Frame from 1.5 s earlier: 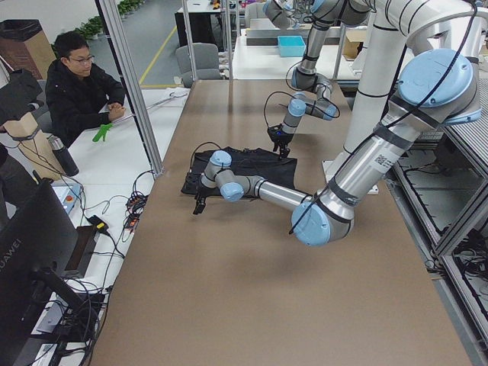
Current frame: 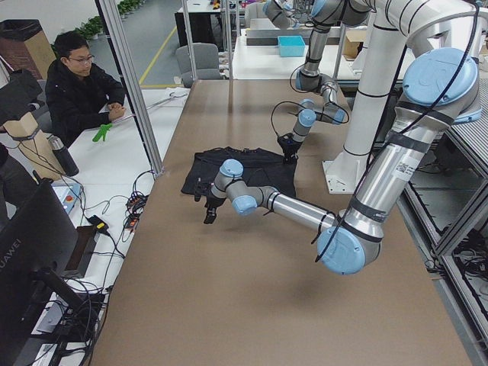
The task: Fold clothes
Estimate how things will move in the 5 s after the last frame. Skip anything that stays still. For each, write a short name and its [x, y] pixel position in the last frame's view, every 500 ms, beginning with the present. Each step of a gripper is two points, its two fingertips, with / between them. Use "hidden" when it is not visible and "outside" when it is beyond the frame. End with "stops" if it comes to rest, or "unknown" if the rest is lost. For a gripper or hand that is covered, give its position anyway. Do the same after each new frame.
black T-shirt: [241, 173] [241, 173] [247, 171] [252, 169] stops
right gripper: [288, 163]/[291, 162] [285, 155]/[288, 154] [290, 151]/[294, 149] [292, 149]/[298, 146] [281, 151]/[286, 149] [273, 151]/[279, 149] [270, 149]/[275, 147] [266, 147]/[271, 145] [259, 148]/[263, 145] [245, 151]/[250, 148] [240, 152]/[245, 150]

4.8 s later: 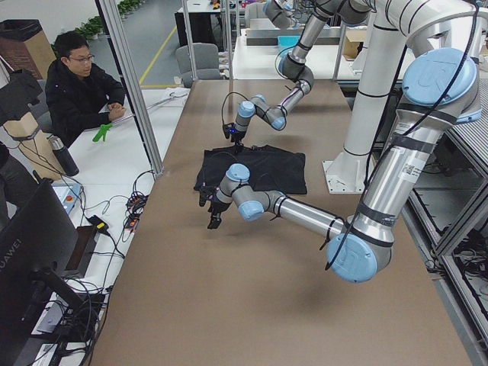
left gripper: [209, 229]/[215, 228] [211, 226]/[217, 225] [212, 222]/[218, 222] [212, 218]/[219, 218] [212, 214]/[218, 214] [211, 211]/[218, 211] [214, 207]/[220, 207] [218, 203]/[224, 203] [230, 197]/[237, 197] [272, 188]/[278, 187] [288, 192]/[294, 192]
right gripper: [236, 153]/[241, 150] [248, 151]/[253, 149] [259, 149]/[264, 148] [273, 150]/[279, 149] [283, 152]/[289, 151] [286, 154]/[291, 153] [288, 153]/[292, 153] [289, 151]/[292, 150] stops

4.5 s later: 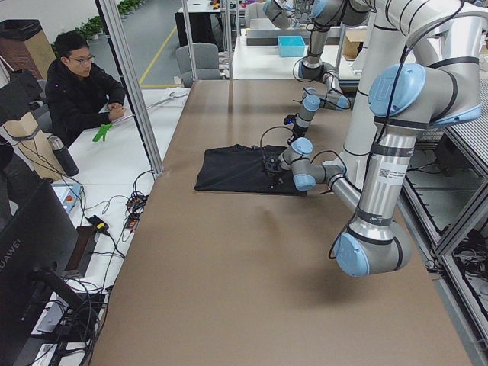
black T-shirt: [252, 169] [252, 169] [252, 169] [252, 169] [252, 169] [252, 168] [246, 168] [239, 167] [233, 166] stops
left gripper: [271, 188]/[278, 187] [288, 192]/[293, 192] [299, 195]/[304, 195] [303, 195]/[306, 195] [307, 192]/[309, 193] [306, 183]/[307, 184] [285, 168]/[287, 169] [258, 162]/[260, 163] [220, 169]/[223, 170] [209, 178]/[212, 178] [198, 187]/[201, 186]
right gripper: [290, 147]/[292, 147] [290, 148]/[292, 148] [289, 148]/[291, 148] [288, 147]/[291, 148] [288, 147]/[291, 147] [288, 145]/[291, 145] [276, 135]/[279, 135] [259, 128]/[261, 128] [232, 127]/[235, 127] [218, 131]/[221, 130] [205, 135]/[208, 134]

